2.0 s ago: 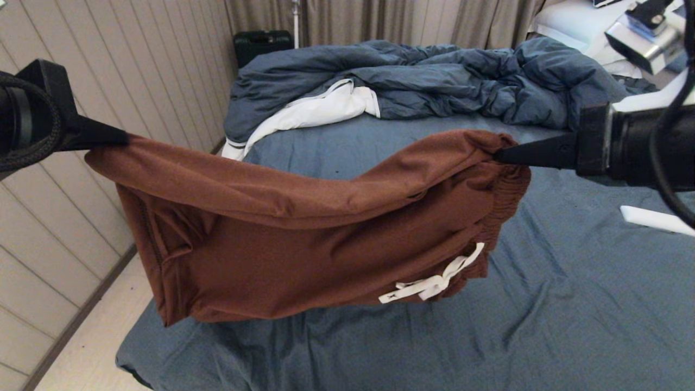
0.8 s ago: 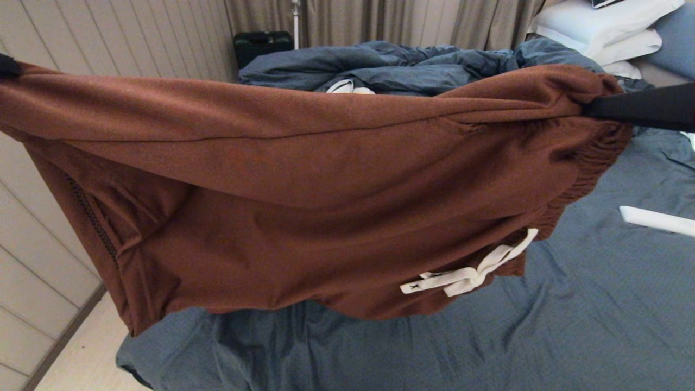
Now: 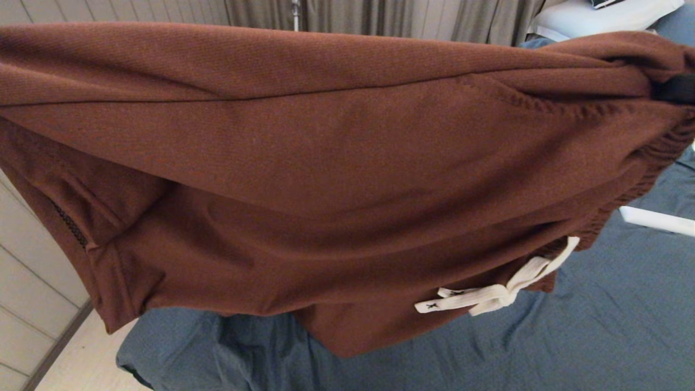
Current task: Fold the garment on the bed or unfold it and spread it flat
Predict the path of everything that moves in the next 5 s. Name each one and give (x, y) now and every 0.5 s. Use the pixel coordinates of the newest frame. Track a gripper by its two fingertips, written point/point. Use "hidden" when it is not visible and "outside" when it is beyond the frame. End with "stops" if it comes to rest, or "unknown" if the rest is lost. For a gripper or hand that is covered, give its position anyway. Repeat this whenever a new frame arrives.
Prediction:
brown drawstring shorts: (320, 174) (346, 209) (350, 210) (352, 207) (350, 212) (343, 219) (333, 222) (353, 213) (360, 227) (355, 234) (355, 242)
robot's left gripper: outside (12, 28)/(13, 26) outside outside outside outside outside outside (242, 58)/(243, 57) (249, 91)/(250, 90) (249, 128)/(250, 128)
robot's right gripper: (646, 92)/(646, 93) (649, 56)/(647, 58) (613, 26)/(610, 29) outside outside outside outside (540, 74)/(541, 75) (496, 128)/(497, 128) (474, 146)/(476, 146) (459, 159)/(461, 159)

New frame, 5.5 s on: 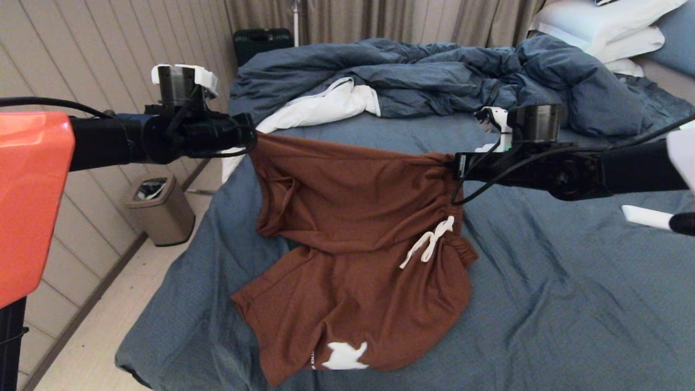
brown drawstring shorts: (354, 250) (354, 263) stops
robot's left gripper: (252, 139)/(252, 139) (239, 148)/(258, 144) (231, 146)/(263, 138) (214, 157)/(252, 144) (149, 173)/(151, 172) outside outside outside outside outside outside
robot's right gripper: (450, 165)/(452, 165) (437, 171)/(456, 170) (433, 170)/(464, 168) (457, 170)/(485, 169) (543, 189)/(545, 189) outside outside outside outside outside outside

